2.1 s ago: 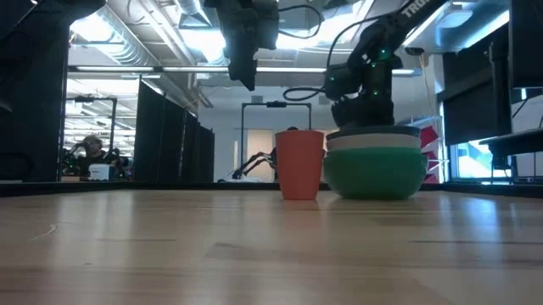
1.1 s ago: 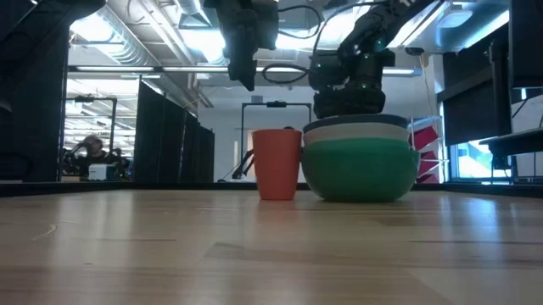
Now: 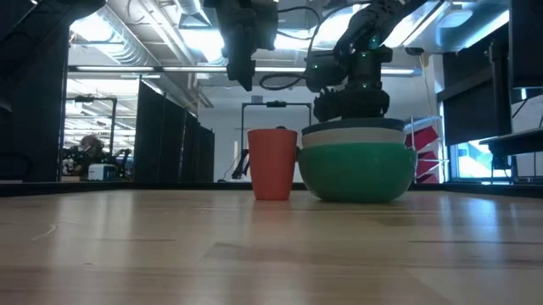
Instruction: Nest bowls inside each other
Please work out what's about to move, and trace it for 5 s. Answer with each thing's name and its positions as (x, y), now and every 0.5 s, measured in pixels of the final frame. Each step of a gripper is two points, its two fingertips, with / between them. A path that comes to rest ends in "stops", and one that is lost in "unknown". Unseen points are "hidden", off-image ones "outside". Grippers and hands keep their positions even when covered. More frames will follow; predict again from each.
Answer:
robot's left gripper: (249, 91)/(249, 86) (249, 91)/(248, 86) (257, 79)/(257, 75) (282, 26)/(282, 26) outside outside outside outside outside outside outside
robot's right gripper: (353, 167)/(352, 169) (355, 152)/(354, 156) (340, 83)/(340, 88) outside outside outside outside (454, 20)/(454, 20) (426, 49)/(426, 49) (419, 78)/(419, 78) (420, 85)/(420, 85)

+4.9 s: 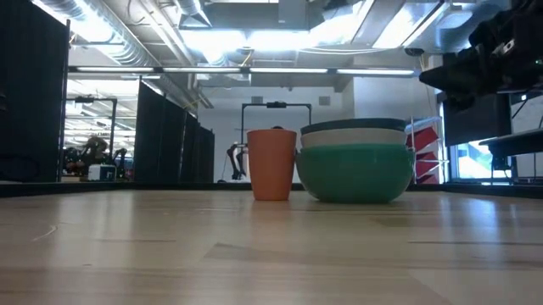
robot's left gripper: outside outside outside outside outside outside outside (136, 28)/(136, 28) (143, 56)/(143, 56) (146, 77)/(146, 77) (147, 80)/(147, 80)

